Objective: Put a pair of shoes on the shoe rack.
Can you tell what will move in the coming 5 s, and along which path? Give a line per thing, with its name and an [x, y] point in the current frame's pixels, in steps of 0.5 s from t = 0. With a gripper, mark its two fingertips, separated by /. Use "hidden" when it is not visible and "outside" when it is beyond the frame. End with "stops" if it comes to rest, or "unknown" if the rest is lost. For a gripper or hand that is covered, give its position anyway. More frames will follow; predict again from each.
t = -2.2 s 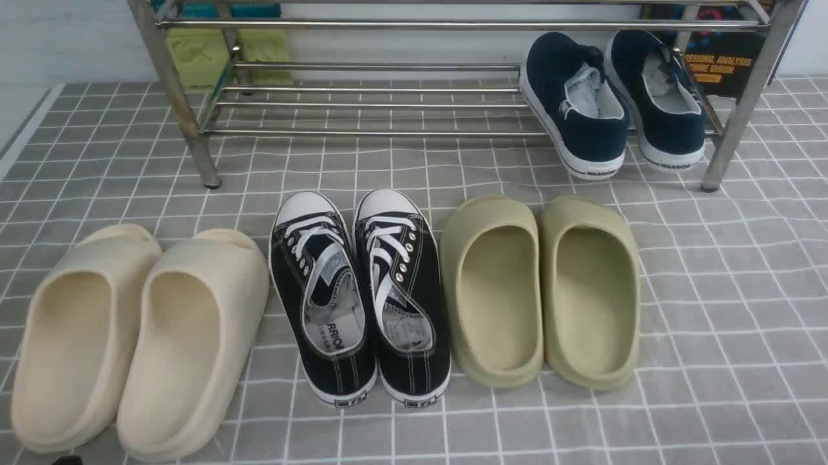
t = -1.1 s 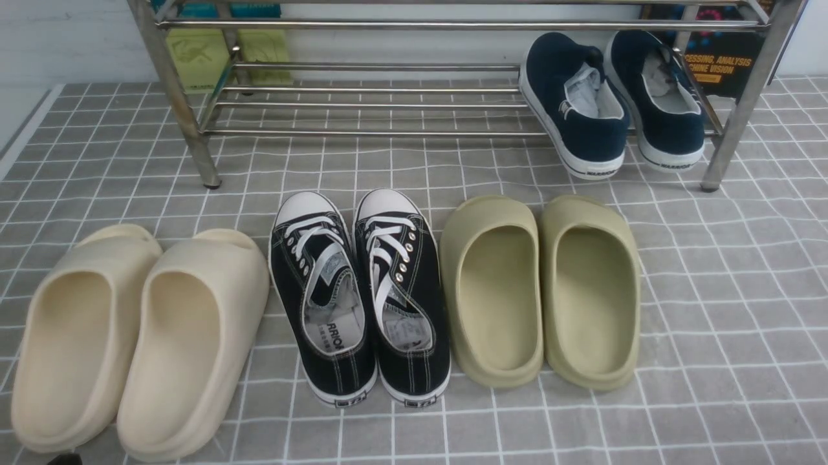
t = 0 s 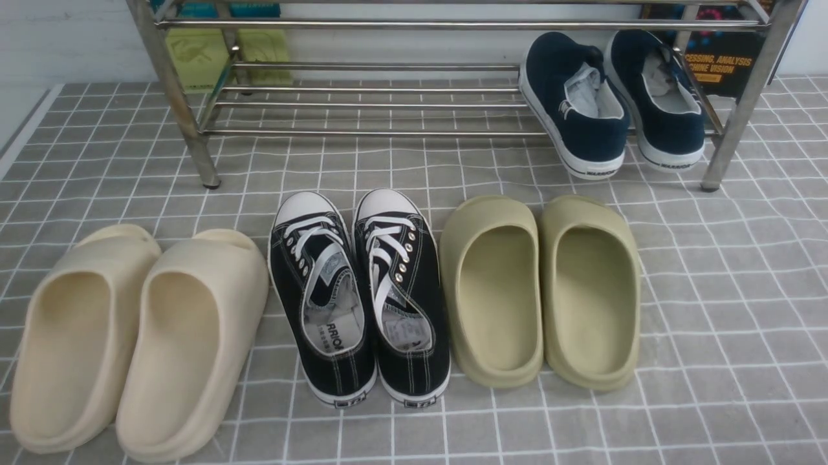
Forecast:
black canvas sneaker: [325, 297] [325, 297] [325, 297] [325, 297] [325, 297] [302, 234] [292, 141] [313, 105] stops
robot's left gripper: outside [47, 296]/[52, 295] [230, 321]/[230, 321] [288, 312]/[288, 312] [304, 317]/[349, 307] [284, 293]/[284, 293] [262, 137]/[262, 137] [299, 96]/[299, 96] [275, 83]/[306, 78] [261, 47]/[303, 32] [367, 318]/[407, 313]

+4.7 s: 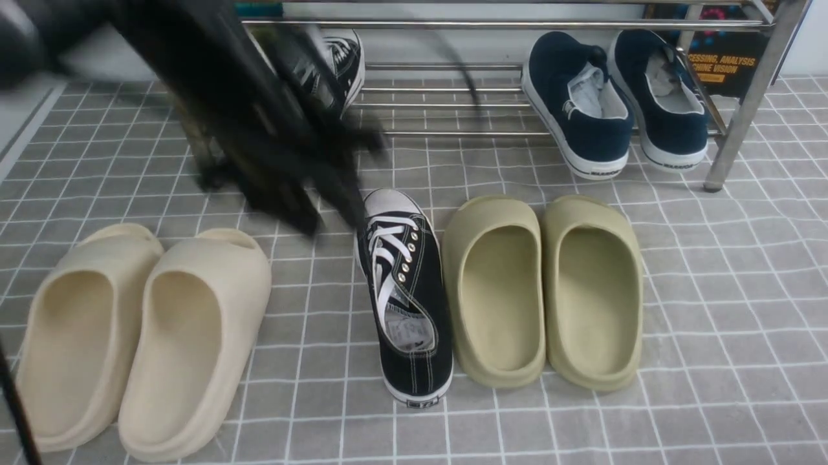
black canvas sneaker: [404, 297] [404, 297] [389, 269] [379, 132] [401, 101] stops
robot's left gripper: [335, 224]/[377, 215] [370, 303]/[402, 298] [385, 264]/[385, 264] [378, 121]/[378, 121] [398, 92]/[398, 92] [385, 73]/[402, 69] [338, 22]/[363, 20] outside outside [114, 370]/[114, 370] [114, 321]/[114, 321]

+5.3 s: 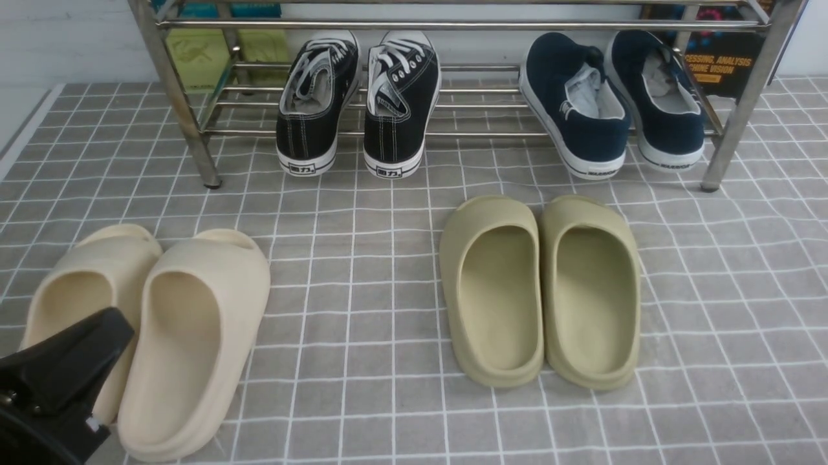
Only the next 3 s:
robot's left gripper: [113, 320]/[113, 320] [11, 359]/[11, 359] outside stops

